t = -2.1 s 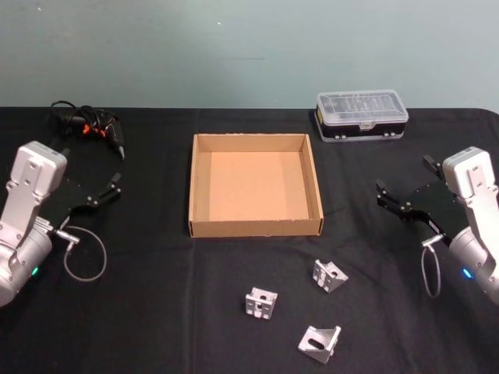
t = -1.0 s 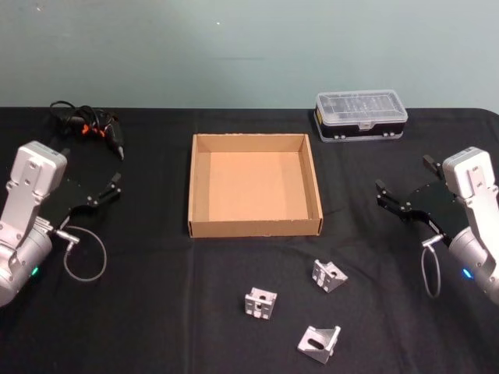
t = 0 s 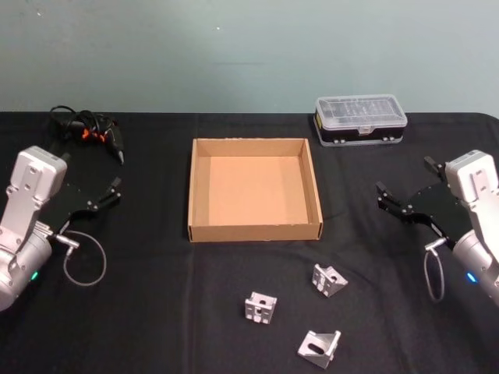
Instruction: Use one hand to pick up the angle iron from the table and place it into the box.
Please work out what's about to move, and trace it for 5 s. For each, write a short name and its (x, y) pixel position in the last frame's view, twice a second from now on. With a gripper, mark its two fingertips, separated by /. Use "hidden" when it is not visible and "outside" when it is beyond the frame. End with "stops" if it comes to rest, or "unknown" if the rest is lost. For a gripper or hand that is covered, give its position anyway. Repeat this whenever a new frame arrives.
silver angle bracket: (330, 277) (330, 277) (330, 277) (330, 277) (330, 277) (330, 277) (329, 278) (329, 279) (327, 259) (324, 231) (310, 178)
robot's right gripper: (382, 183)/(427, 159) (388, 177)/(434, 146) (365, 218)/(402, 186) (341, 281)/(371, 247) (330, 290)/(359, 257) (316, 286)/(345, 254) (311, 283)/(339, 252) (315, 284)/(332, 264) (323, 280)/(328, 275) (323, 239)/(326, 235) (310, 172)/(314, 168)

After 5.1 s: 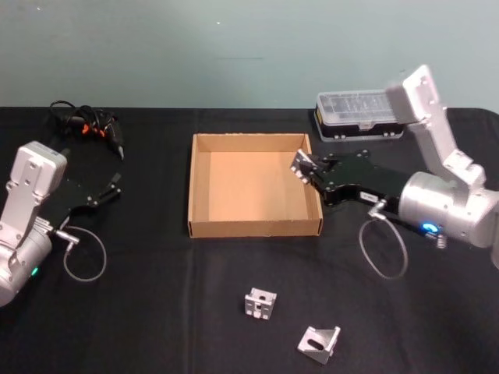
silver angle bracket: (306, 167) (299, 179) (291, 192) (285, 202) stops
robot's right gripper: (305, 167)/(309, 164) (279, 171)/(282, 168) (275, 189)/(279, 187) (277, 196)/(283, 191) (282, 180)/(304, 161) (291, 220)/(324, 182) (321, 297)/(353, 255) (330, 361)/(359, 315) (324, 371)/(352, 325) (319, 367)/(346, 321) (315, 367)/(342, 321)

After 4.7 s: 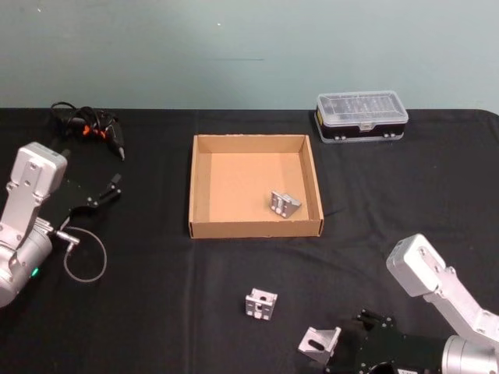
silver angle bracket: (320, 344) (320, 344) (320, 344) (319, 345) (314, 290) (282, 216) (257, 193) (245, 194) (244, 201) (244, 207) (244, 207)
robot's right gripper: (317, 369)/(343, 323) (314, 366)/(340, 320) (312, 359)/(335, 319) (315, 348)/(328, 327) (313, 306)/(326, 286) (280, 212)/(295, 194) (251, 192)/(265, 177) (240, 193)/(253, 179) (238, 199)/(251, 186) (233, 206)/(258, 180) (234, 199)/(264, 169)

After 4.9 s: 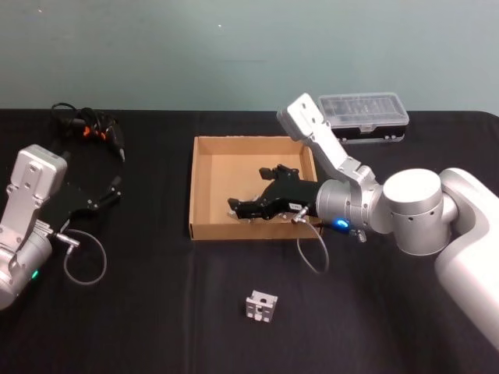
silver angle bracket: (261, 304) (261, 304) (261, 304) (261, 304) (261, 304) (261, 304) (261, 304) (260, 307) (263, 283) (266, 260) (282, 183)
robot's right gripper: (233, 203)/(263, 173) (245, 204)/(273, 165) (259, 277)/(279, 227) (254, 335)/(270, 283) (252, 333)/(269, 283) (257, 325)/(273, 277) (252, 324)/(269, 277) (254, 317)/(264, 288) (261, 304)/(263, 297) (261, 285)/(264, 280) (284, 183)/(288, 179)

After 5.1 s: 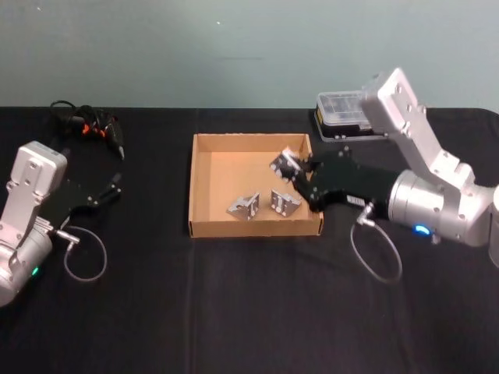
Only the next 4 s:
silver angle bracket: (286, 165) (283, 161) (281, 156) (275, 167) (274, 177) stops
robot's right gripper: (286, 170)/(290, 166) (286, 142)/(290, 138) (277, 154)/(280, 151) (270, 166)/(273, 163) (267, 172)/(273, 167) (260, 173)/(278, 156) (261, 170)/(291, 142) (306, 165)/(343, 134) (342, 172)/(384, 145)

